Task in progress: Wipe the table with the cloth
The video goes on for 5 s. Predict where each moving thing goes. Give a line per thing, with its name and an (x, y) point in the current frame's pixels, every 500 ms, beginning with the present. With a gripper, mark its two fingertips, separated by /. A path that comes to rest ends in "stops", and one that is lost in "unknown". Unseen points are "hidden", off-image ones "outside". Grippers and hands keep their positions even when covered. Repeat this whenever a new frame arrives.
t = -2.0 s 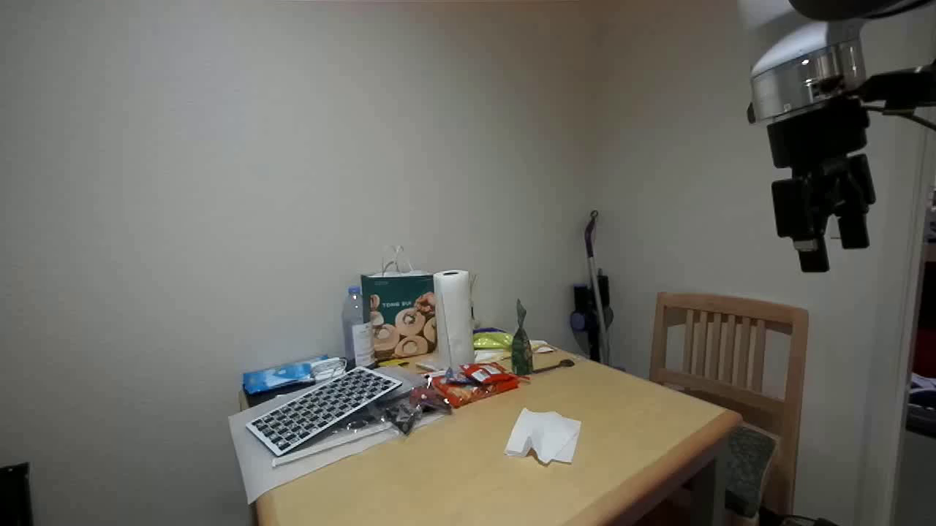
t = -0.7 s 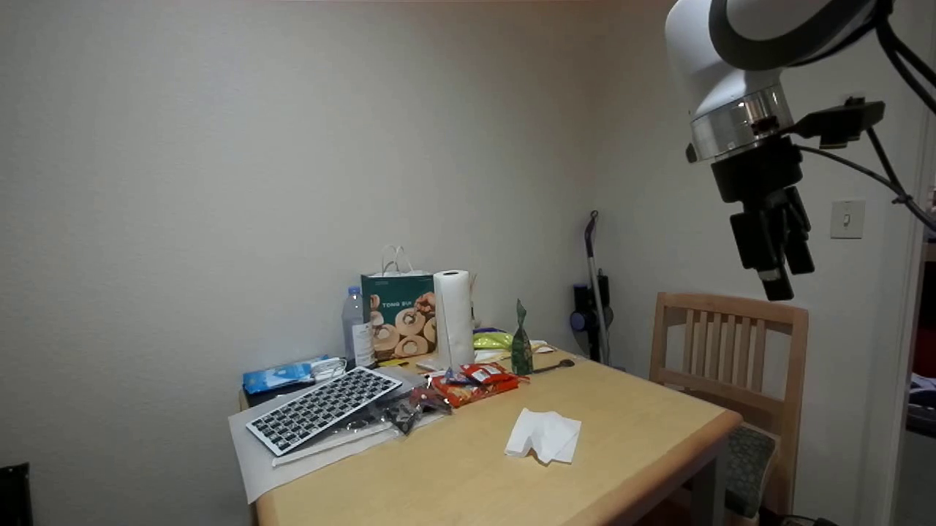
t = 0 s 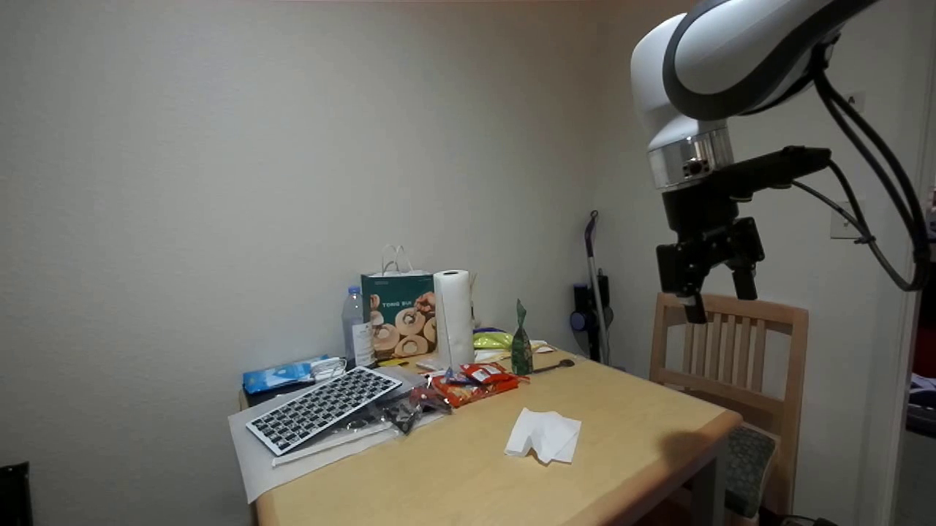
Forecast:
gripper: (747, 299)/(700, 322) (742, 302)/(695, 325) (678, 331)/(634, 354) (669, 342)/(625, 365) (641, 359)/(597, 378) (625, 372)/(583, 393) (612, 384)/(566, 400) (602, 397)/(557, 410) (588, 396)/(542, 406) (570, 397)/(526, 406) (569, 397)/(527, 406)

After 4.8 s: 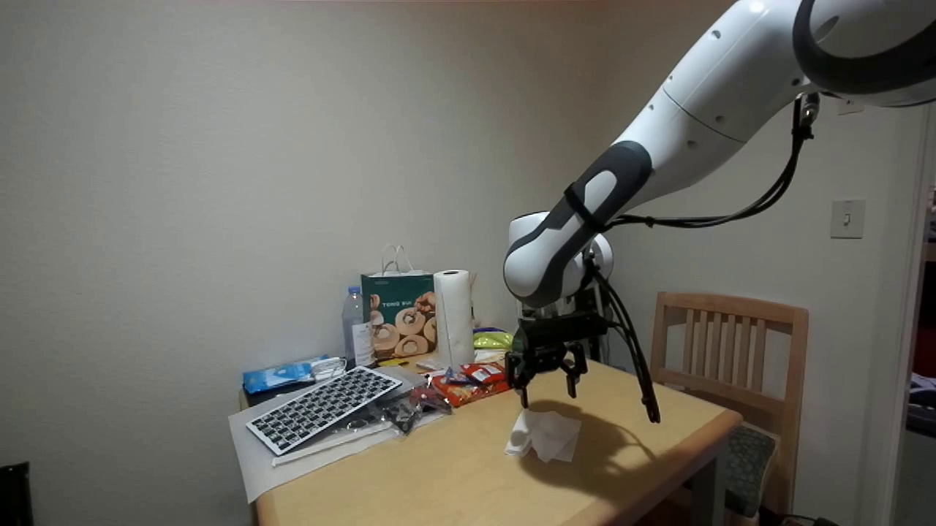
white paper towel sheet: (544, 435) (544, 435) (544, 435) (545, 437) (529, 440) (526, 446) (510, 454) (487, 466) (464, 479) (442, 497) (404, 519)
gripper: (570, 396)/(527, 406) (566, 406)/(525, 416) (555, 421)/(519, 432) (555, 430)/(538, 434) (530, 431)/(529, 431) (525, 439)/(525, 439) (513, 454)/(513, 454) (481, 464)/(480, 465) (462, 478)/(461, 478) (437, 500)/(436, 500) (405, 524)/(404, 524)

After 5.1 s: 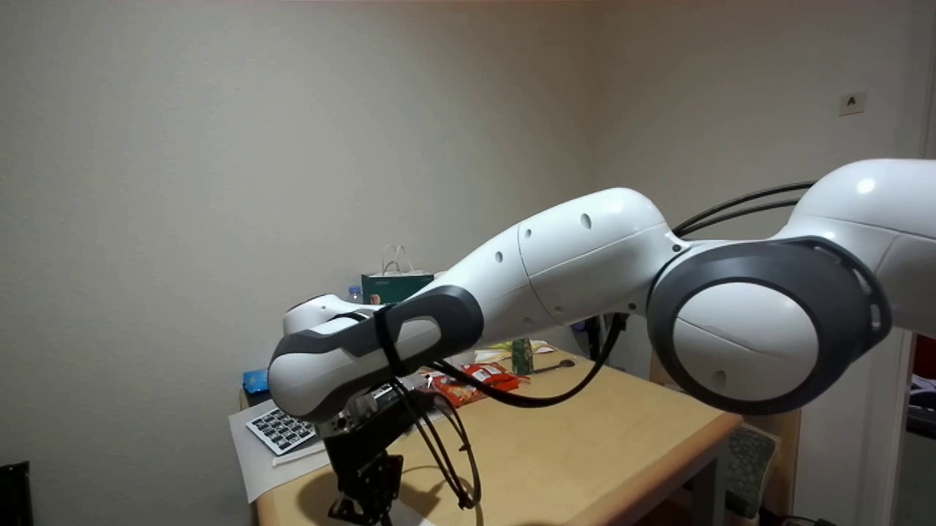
white paper towel sheet: (392, 525) (381, 525) (415, 516) (429, 507) (459, 486) (460, 486) (488, 469) (510, 462) (525, 461) stops
gripper: outside outside (414, 516)/(414, 516) (428, 507)/(428, 507) (459, 481)/(458, 482) (457, 482)/(457, 482) (491, 467)/(490, 467) (497, 463)/(497, 464) (527, 456)/(527, 456) stops

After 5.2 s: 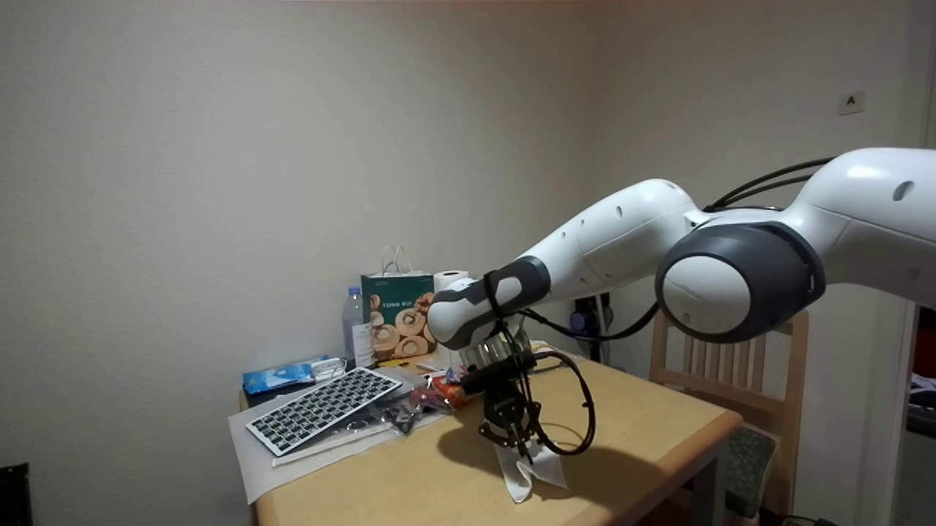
white paper towel sheet: (529, 468) (529, 482) (526, 487) (521, 507) (518, 517) (483, 525) (455, 525) (431, 525) (453, 525) (513, 523) (520, 517)
gripper: (530, 463)/(529, 463) (531, 478)/(531, 478) (530, 484)/(529, 484) (521, 520)/(521, 520) (519, 520)/(519, 521) outside outside outside outside outside outside

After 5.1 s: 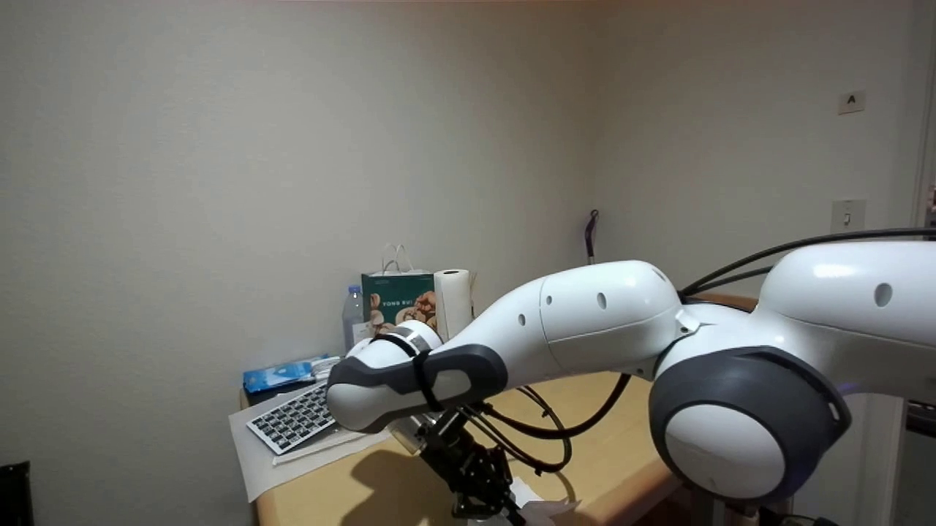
white paper towel sheet: (522, 516) (537, 508) (553, 501) (557, 482) (562, 463) (518, 480) (505, 489) (479, 502) (454, 514) (429, 525) (427, 525)
gripper: (523, 522)/(522, 522) (551, 507)/(551, 507) (553, 504)/(553, 504) (591, 475)/(591, 476) (563, 468)/(563, 468) (520, 485)/(519, 485) (507, 492)/(507, 492) (471, 512)/(470, 512) (464, 518)/(464, 518) outside outside

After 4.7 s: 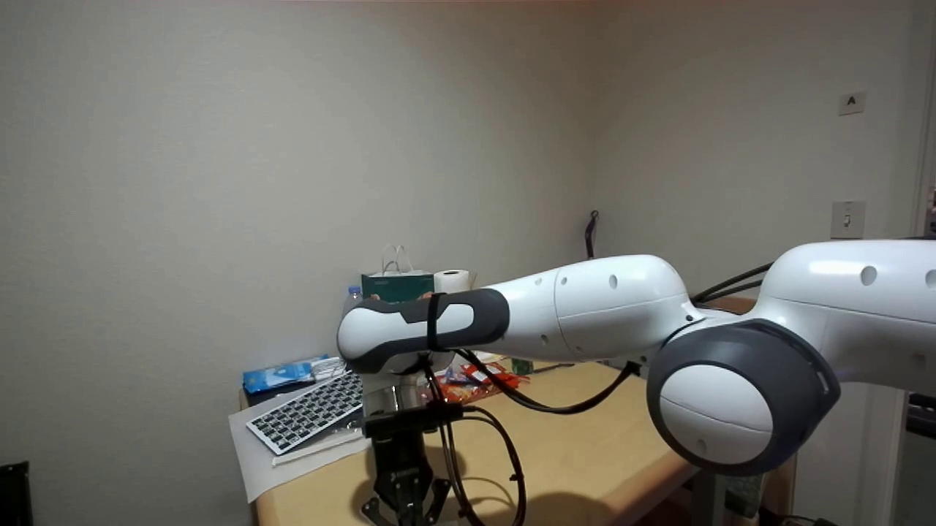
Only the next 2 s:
white paper towel sheet: (424, 525) (431, 524) (477, 500) (507, 476) (537, 452)
gripper: outside outside (476, 501)/(475, 501) (478, 498)/(478, 498) (533, 456)/(533, 456)

